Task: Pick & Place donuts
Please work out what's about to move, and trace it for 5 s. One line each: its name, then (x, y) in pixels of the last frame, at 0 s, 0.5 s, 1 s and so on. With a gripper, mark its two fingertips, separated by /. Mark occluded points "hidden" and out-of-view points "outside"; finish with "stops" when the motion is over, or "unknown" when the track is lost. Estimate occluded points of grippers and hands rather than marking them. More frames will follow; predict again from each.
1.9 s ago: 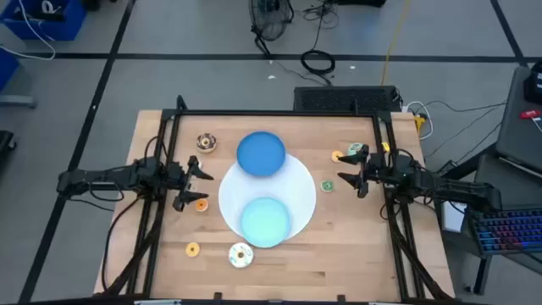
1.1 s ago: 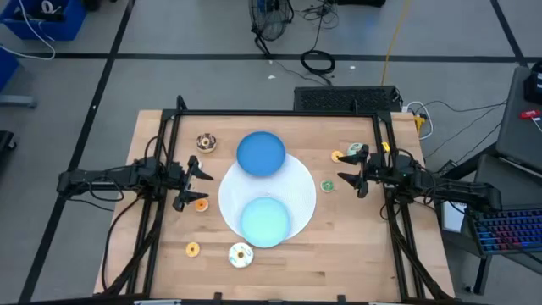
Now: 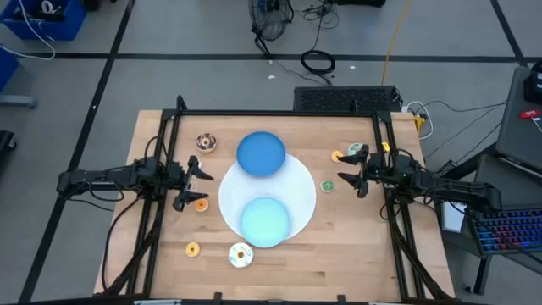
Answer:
large mint-green frosted donut: (357, 152) (357, 152) (357, 152) (357, 152) (357, 152) (357, 152) (357, 152) (358, 153) (356, 151) (339, 138) (309, 127)
robot's right gripper: (336, 173)/(338, 161) (336, 173)/(338, 161) (336, 173)/(338, 161) (336, 172)/(337, 161) (337, 163)/(340, 154) (349, 154)/(360, 147) (347, 152)/(358, 145) (351, 158)/(362, 152) (353, 157)/(360, 153) (350, 144)/(350, 143) (304, 131)/(304, 130)

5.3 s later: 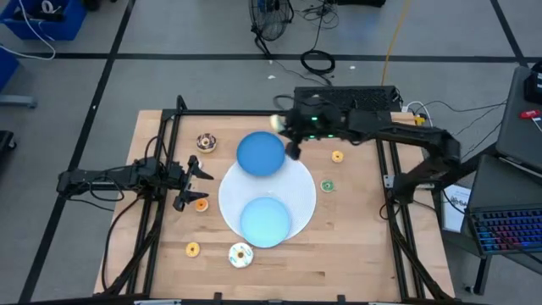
large mint-green frosted donut: (279, 123) (259, 137) (259, 160) (268, 190) (273, 214) (272, 196) (271, 149) (270, 142) (270, 146) (263, 158) (257, 165)
robot's right gripper: (278, 130)/(278, 129) (262, 142)/(262, 142) (260, 155)/(260, 154) (278, 198)/(278, 198) (295, 231)/(295, 231) (272, 186)/(272, 186) (271, 146)/(271, 145) (273, 145)/(273, 145) (269, 154)/(269, 153) (267, 158)/(268, 147) (263, 160)/(265, 146)

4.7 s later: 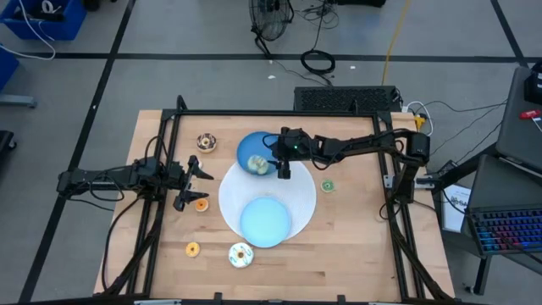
robot's left gripper: (215, 179)/(211, 195) (215, 179)/(210, 195) (215, 179)/(210, 195) (215, 178)/(210, 194) (214, 176)/(210, 192) (214, 170)/(211, 185) (213, 162)/(214, 175) (213, 160)/(213, 173) (213, 158)/(214, 170) (203, 149)/(213, 155) (195, 140)/(208, 144)
robot's right gripper: (266, 158)/(268, 146) (264, 159)/(266, 145) (308, 158)/(311, 144) (327, 166)/(330, 153) (335, 177)/(334, 164) (348, 186)/(343, 171) (353, 187)/(348, 172) (348, 173)/(348, 159) (342, 175)/(343, 160) stops

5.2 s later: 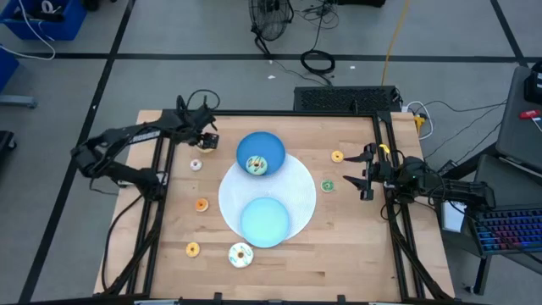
large chocolate drizzled donut: (206, 142) (206, 142) (206, 143) (211, 142) (222, 140) (239, 140) (250, 141) (257, 142) (263, 143) (258, 131) (253, 132)
robot's left gripper: (192, 138)/(205, 141) (194, 139)/(207, 142) (199, 141)/(208, 143) (205, 142)/(205, 142) (227, 138)/(229, 138) (245, 137)/(247, 138) (257, 135)/(257, 137) (271, 156)/(271, 159) (271, 148)/(271, 151) (252, 121)/(254, 122) (250, 124)/(252, 125)

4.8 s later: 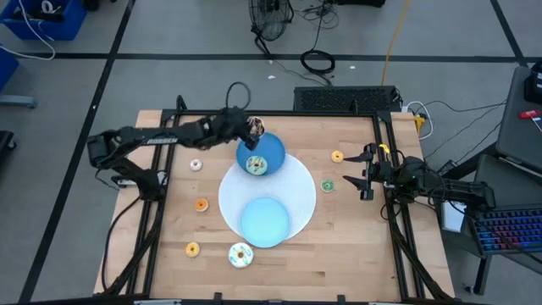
large chocolate drizzled donut: (253, 128) (252, 137) (252, 141) (252, 145) stops
robot's left gripper: (252, 123)/(253, 124) (250, 135)/(251, 136) (250, 139)/(254, 143) (246, 133)/(254, 142) (258, 170)/(259, 182) (245, 215)/(245, 229) (238, 238)/(241, 252) (236, 239)/(240, 252) (235, 241)/(239, 254) (235, 244)/(238, 252) (233, 251)/(233, 253)

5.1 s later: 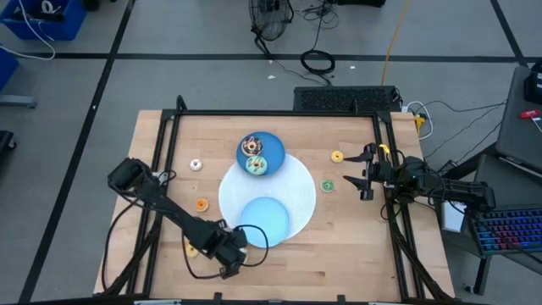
large white frosted donut: (235, 253) (238, 223) (263, 172) (272, 140) (278, 144) (275, 149) stops
robot's left gripper: (232, 250)/(232, 252) (238, 216)/(238, 217) (262, 164)/(262, 166) (269, 129)/(269, 130) (273, 140)/(273, 140) (271, 143)/(272, 145) (271, 143)/(272, 145) (272, 147)/(273, 150) (268, 142)/(272, 150) (267, 132)/(272, 143) (267, 135)/(271, 148)

